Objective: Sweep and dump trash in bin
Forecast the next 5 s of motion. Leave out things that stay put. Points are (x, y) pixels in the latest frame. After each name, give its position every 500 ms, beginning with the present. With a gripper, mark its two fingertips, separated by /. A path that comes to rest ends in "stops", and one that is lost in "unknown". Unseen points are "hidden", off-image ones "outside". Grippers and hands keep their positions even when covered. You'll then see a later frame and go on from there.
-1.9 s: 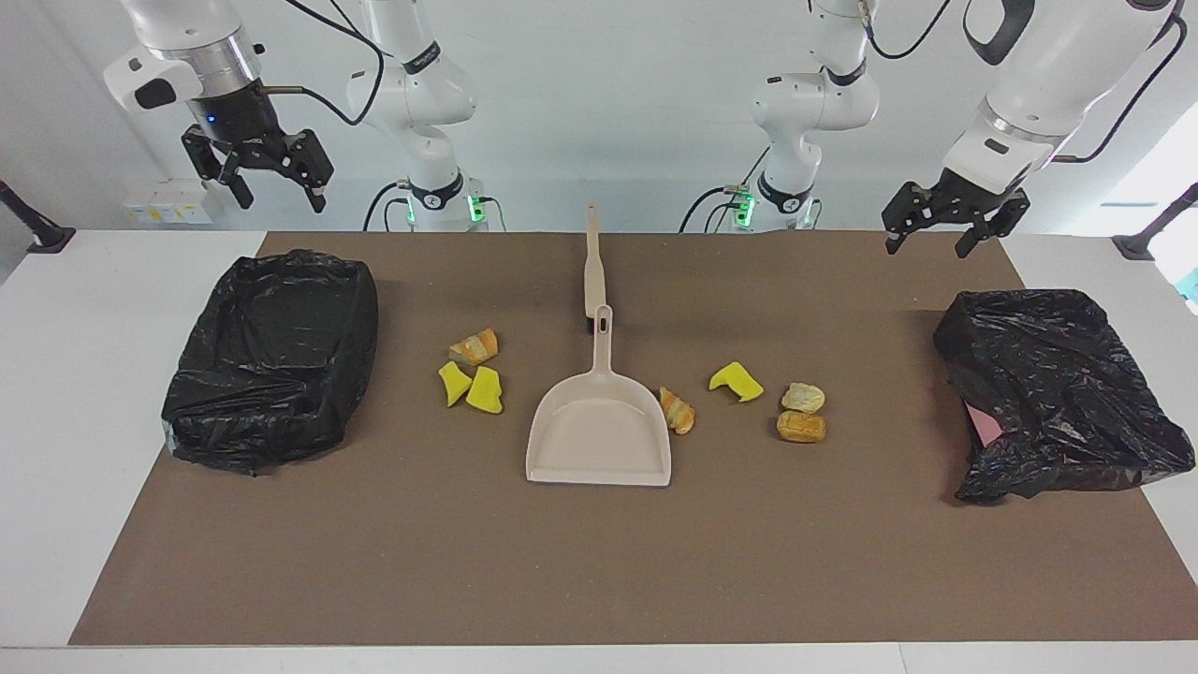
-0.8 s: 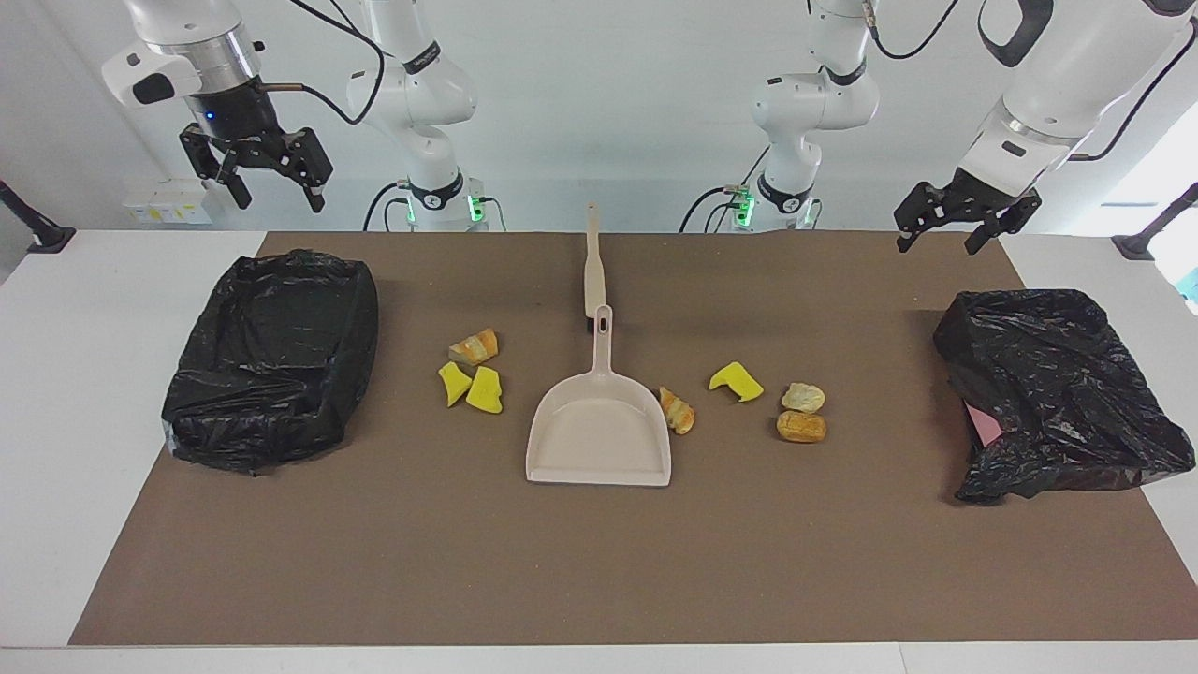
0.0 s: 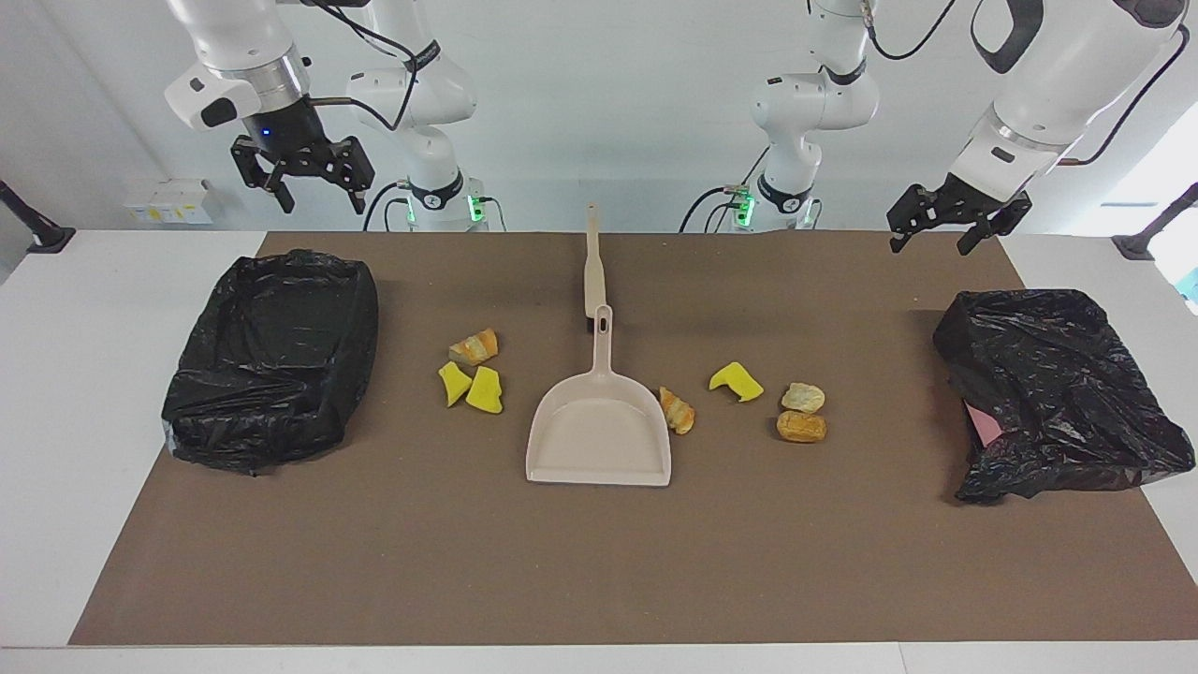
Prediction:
beige dustpan: (599, 419) (599, 419) (599, 419) (599, 419) (599, 419) (593, 419) (599, 417) (590, 406) (567, 383) (559, 367) (558, 364)
robot's left gripper: (897, 245)/(960, 247) (890, 248)/(952, 249) (822, 277)/(879, 283) (761, 300)/(813, 310) (689, 294)/(736, 304) (636, 270)/(680, 280) (603, 242)/(646, 253) (586, 227)/(628, 238) (574, 224)/(616, 234) (572, 230)/(610, 238) (587, 238)/(598, 240)
robot's right gripper: (291, 208)/(356, 210) (362, 215)/(425, 217) (473, 267)/(532, 270) (556, 328)/(608, 332) (573, 338)/(621, 340) (583, 344)/(606, 345) (574, 338)/(591, 334) (513, 342)/(528, 331) (489, 346)/(498, 331) (481, 336)/(488, 321) (483, 342)/(489, 327)

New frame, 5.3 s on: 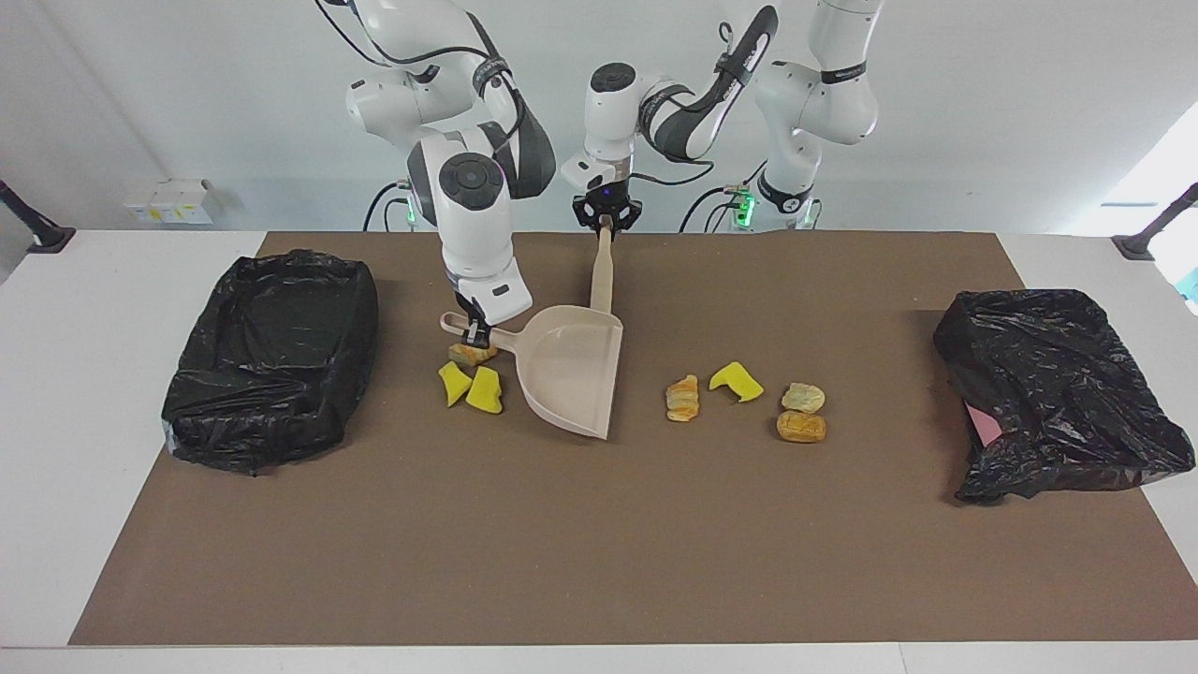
beige dustpan: (558, 365) (558, 365) (563, 361) (554, 365) (545, 368) (543, 369) (543, 369) (548, 369) (569, 371) (622, 379) (621, 379)
beige hand brush: (603, 277) (618, 267) (629, 272) (623, 280) (620, 284) (618, 285) (620, 285) (658, 296) (732, 323) (829, 366) (860, 384)
robot's left gripper: (599, 234)/(610, 235) (619, 216)/(630, 216) (619, 227)/(631, 227) (617, 244)/(627, 244) (614, 246)/(626, 246) (611, 245)/(626, 246) (617, 247)/(629, 247) (646, 250)/(658, 248) (724, 283)/(737, 280) (811, 317)/(824, 315) (834, 344)/(848, 342)
robot's right gripper: (484, 343)/(489, 327) (485, 342)/(491, 326) (489, 341)/(494, 325) (478, 342)/(483, 327) (468, 345)/(474, 329) (468, 345)/(474, 329) (468, 345)/(474, 329) (470, 345)/(475, 329) (501, 350)/(507, 335) (555, 352)/(562, 338) (538, 352)/(544, 338)

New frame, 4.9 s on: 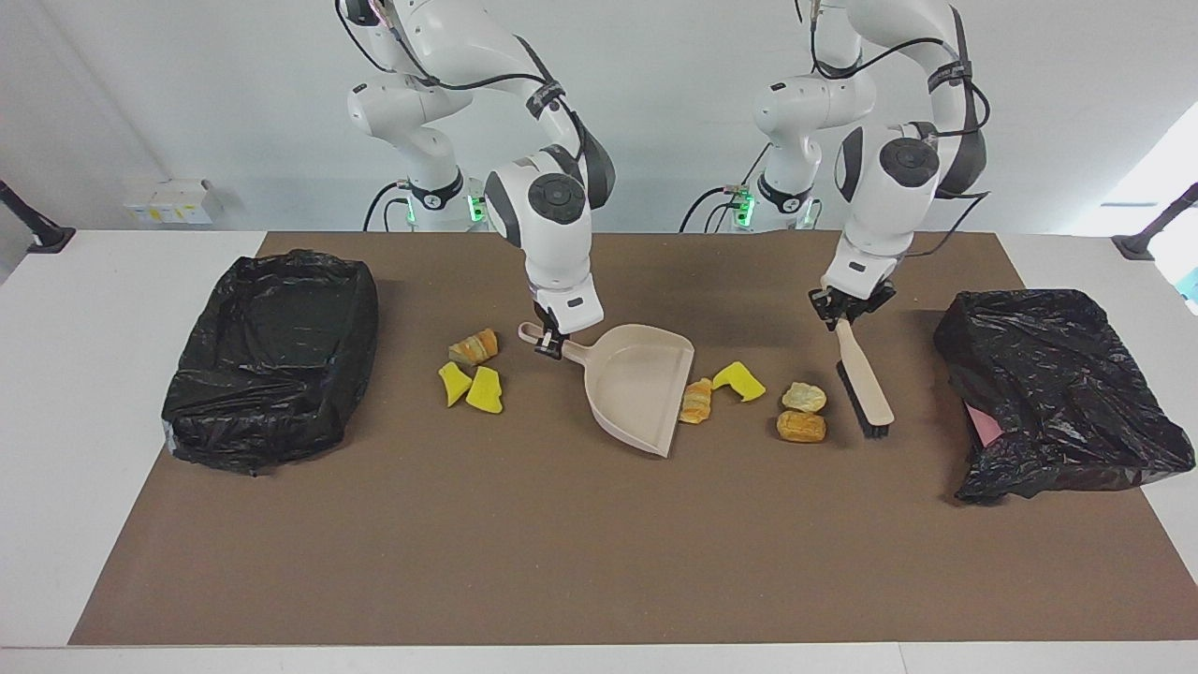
beige dustpan: (629, 380) (606, 378) (605, 378) (614, 378) (614, 378) (612, 378) (523, 360) (367, 329) (284, 305) (227, 293) (217, 285)
beige hand brush: (861, 378) (844, 397) (804, 396) (675, 357) (645, 348) (692, 343) (708, 319) (650, 291) (638, 286) stops
striped croissant piece: (694, 401) (659, 385) (644, 378) (629, 375) (605, 382) (605, 378) (512, 362) (354, 330) (273, 305) (243, 305) (289, 320)
notched yellow sponge piece: (739, 380) (737, 380) (737, 380) (645, 343) (595, 348) (595, 346) (502, 327) (345, 295) (263, 272) (214, 283) (251, 303)
pale bread piece: (803, 397) (798, 396) (783, 393) (649, 368) (620, 365) (623, 360) (538, 342) (392, 310) (312, 286) (262, 283) (295, 298)
golden brown bread roll: (801, 427) (793, 426) (770, 425) (656, 421) (640, 423) (638, 421) (541, 409) (377, 377) (298, 348) (271, 344) (288, 342)
robot's left gripper: (840, 338)/(854, 336) (806, 347)/(819, 346) (738, 335)/(752, 335) (664, 306)/(676, 308) (647, 297)/(660, 300) (693, 284)/(706, 285) (682, 267)/(694, 265) (629, 244)/(641, 244) (621, 247)/(640, 246) (648, 280)/(692, 275) (719, 299)/(769, 294)
robot's right gripper: (544, 353)/(550, 339) (533, 353)/(539, 338) (546, 353)/(551, 339) (544, 353)/(550, 339) (544, 353)/(550, 339) (529, 350)/(535, 336) (435, 330)/(444, 315) (260, 296)/(272, 280) (135, 258)/(144, 242) (139, 268)/(143, 250) (142, 236)/(149, 218)

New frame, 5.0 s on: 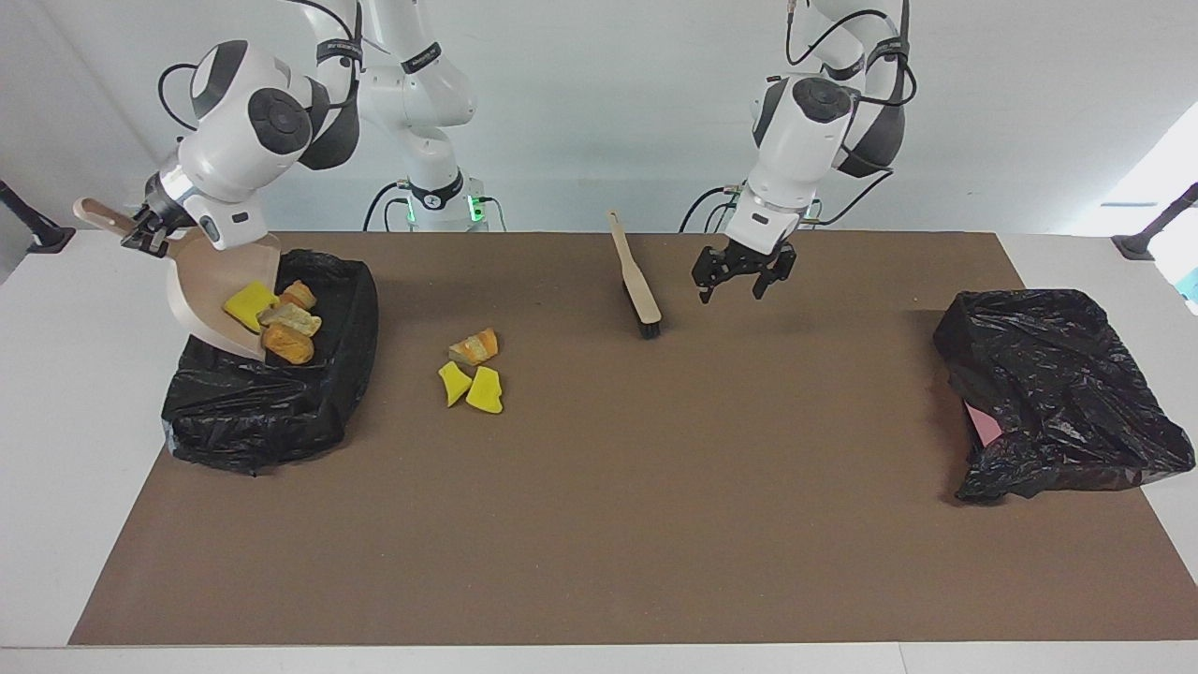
beige dustpan: (215, 286) (237, 268) (230, 268) (231, 278) (214, 267) (271, 232) (347, 248) (481, 336) (599, 417) (640, 460) (661, 468)
notched yellow sponge piece: (249, 303) (277, 294) (271, 296) (265, 303) (256, 304) (238, 339) stops
golden brown bread roll: (286, 343) (310, 339) (324, 335) stops
robot's left gripper: (716, 299)/(765, 294) (769, 299)/(823, 294) (786, 303)/(840, 297) (804, 300)/(858, 293) (885, 280)/(936, 269) (935, 252)/(991, 246) (940, 246)/(999, 241) (942, 241)/(1006, 239) (931, 240)/(996, 241) (922, 237)/(988, 239) (921, 236)/(987, 239)
robot's right gripper: (140, 237)/(146, 219) (171, 216)/(178, 198) (154, 224)/(160, 207) (163, 228)/(169, 210) (124, 196)/(130, 178) (223, 175)/(230, 160) (349, 207)/(362, 197) (492, 266)/(509, 262) (580, 343)/(599, 342) (630, 382)/(648, 382) (634, 386)/(660, 384)

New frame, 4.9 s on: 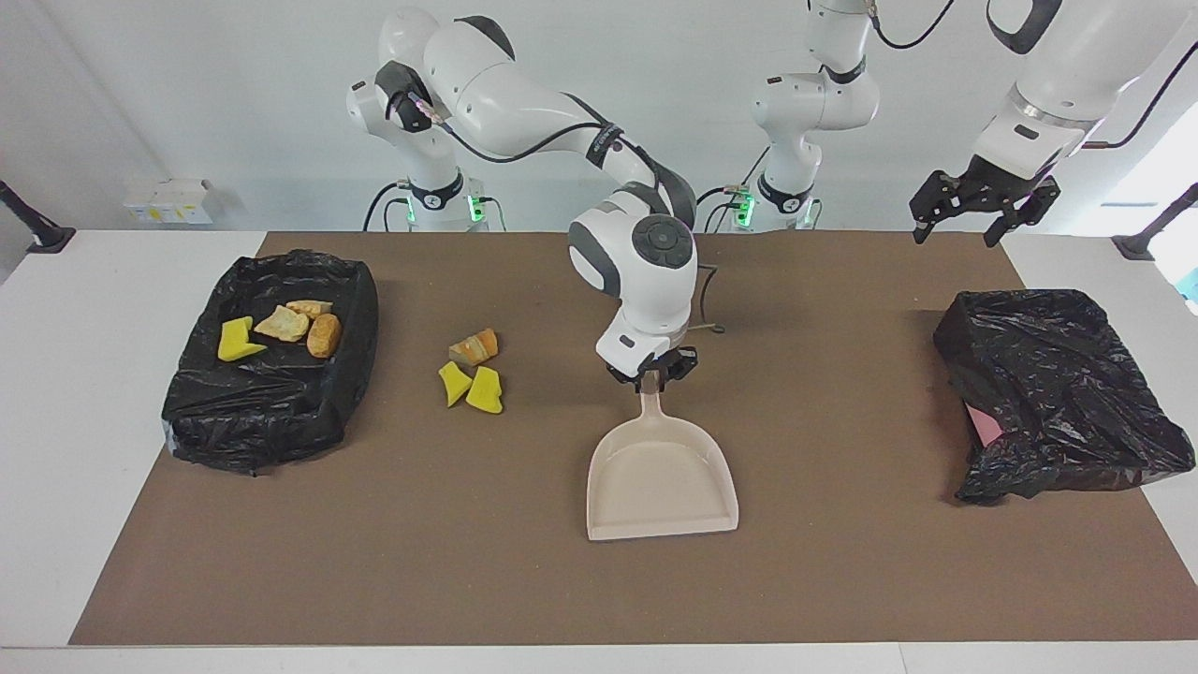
beige hand brush: hidden hidden hidden (636, 281) (636, 281) (635, 281) (616, 290) (560, 310) (489, 327) (426, 342) (464, 354)
small yellow sponge wedge: (453, 382) (453, 382) (453, 382) (453, 382) (453, 382) (453, 382) (453, 382) (453, 382) (453, 382) (453, 382) (483, 377)
robot's left gripper: (921, 236)/(987, 238) (891, 247)/(957, 252) (805, 289)/(867, 295) (709, 341)/(766, 348) (644, 369)/(696, 377) (616, 376)/(666, 384) (629, 384)/(659, 387) (660, 396)/(678, 398) (681, 390)/(700, 394) (675, 394)/(695, 398) (671, 392)/(699, 398)
robot's right gripper: (638, 385)/(658, 384) (618, 357)/(672, 354) (615, 266)/(663, 259) (595, 242)/(636, 231) (597, 244)/(634, 232) (612, 246)/(623, 243) (600, 252)/(612, 248) (528, 265)/(541, 263) (416, 286)/(430, 287) (426, 303)/(440, 303) (481, 298)/(494, 297)

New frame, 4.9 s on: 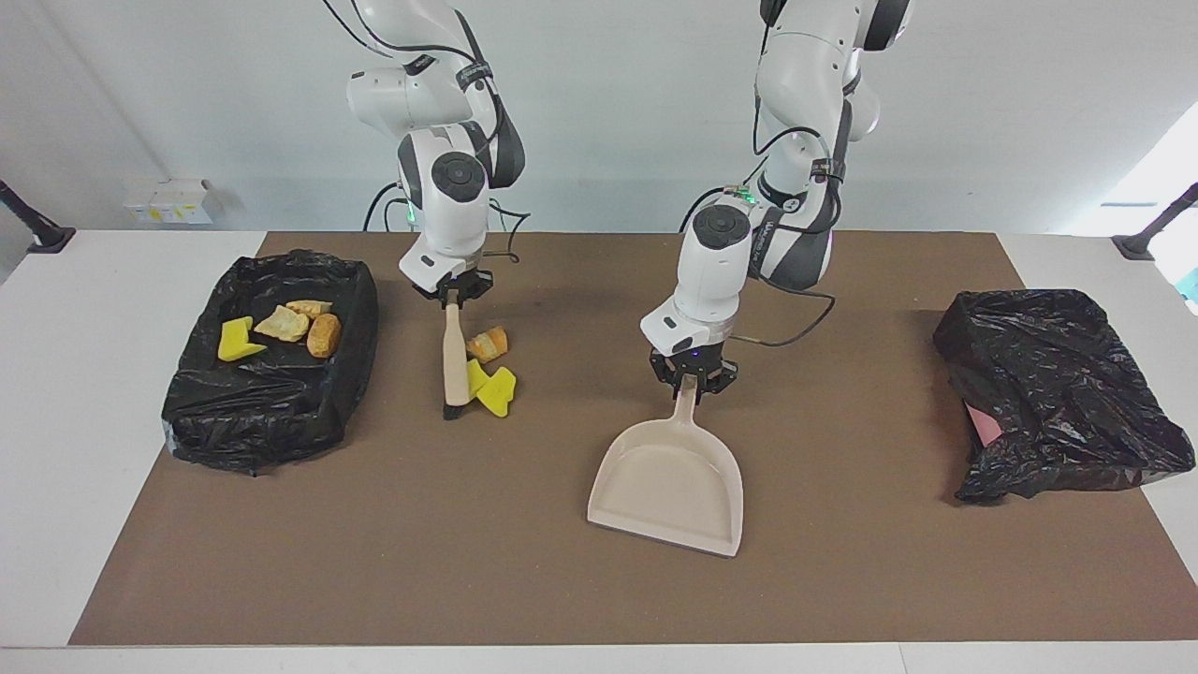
beige dustpan: (668, 476) (668, 476) (670, 475) (674, 446) (679, 417) (683, 387) (641, 361) (635, 360) (638, 354) stops
beige hand brush: (455, 356) (493, 347) (450, 333) (479, 335) (508, 337) (538, 339) (588, 335) (588, 324) (525, 294) (559, 303) (584, 309)
striped croissant piece: (485, 344) (526, 337) (524, 337) (535, 333) (545, 328) (555, 324) (565, 312) (562, 311) (562, 311) (580, 311) (603, 311)
small yellow sponge wedge: (474, 378) (516, 373) (509, 376) (527, 374) (545, 373) (562, 371) (630, 388) (633, 391) (632, 386) (627, 382) (623, 378)
yellow sponge chunk: (498, 391) (533, 397) (532, 397) (543, 399) (555, 402) (567, 404) (580, 412) (578, 403) (578, 393) (575, 388) (571, 384)
robot's left gripper: (671, 391)/(700, 398) (677, 393)/(694, 397) (685, 391)/(702, 396) (738, 380)/(753, 389) (765, 371)/(773, 385) (734, 350)/(735, 364) (707, 345)/(708, 358) (706, 344)/(708, 357) stops
robot's right gripper: (470, 300)/(483, 299) (471, 283)/(484, 284) (447, 277)/(461, 279) (454, 279)/(467, 281) (496, 289)/(509, 289) (550, 291)/(562, 290) (589, 283)/(601, 281) (535, 242)/(548, 243) (534, 245)/(546, 246) (569, 255)/(581, 255) (564, 246)/(577, 245)

